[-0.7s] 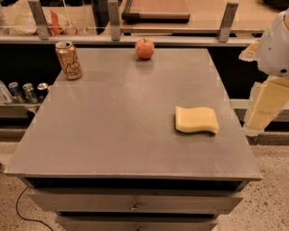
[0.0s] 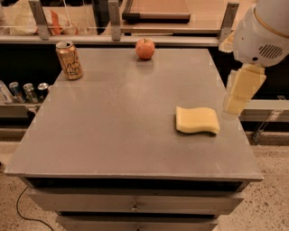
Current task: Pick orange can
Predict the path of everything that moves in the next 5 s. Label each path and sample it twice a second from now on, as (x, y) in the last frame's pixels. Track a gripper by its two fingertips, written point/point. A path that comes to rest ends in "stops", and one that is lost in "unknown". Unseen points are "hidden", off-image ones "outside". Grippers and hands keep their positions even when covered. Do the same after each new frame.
robot gripper: (228, 116)/(220, 48) (189, 98)/(196, 42) (176, 92)/(187, 40) (165, 86)/(183, 38) (145, 75)/(169, 33) (129, 65)/(156, 28) (124, 65)/(152, 29) (114, 68)/(141, 31) (96, 70)/(121, 32) (77, 71)/(101, 34) (64, 73)/(90, 37)

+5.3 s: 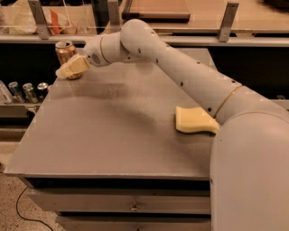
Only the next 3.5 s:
orange can: (69, 61) (69, 61) (69, 61) (68, 61) (66, 62) (67, 61) (69, 52) (69, 44)
robot gripper: (57, 74)/(85, 39) (53, 73)/(81, 40) (49, 72)/(78, 41) (49, 67)/(70, 45) (53, 62)/(64, 50) (55, 60)/(65, 48) (57, 51)/(67, 39) (57, 44)/(68, 31)

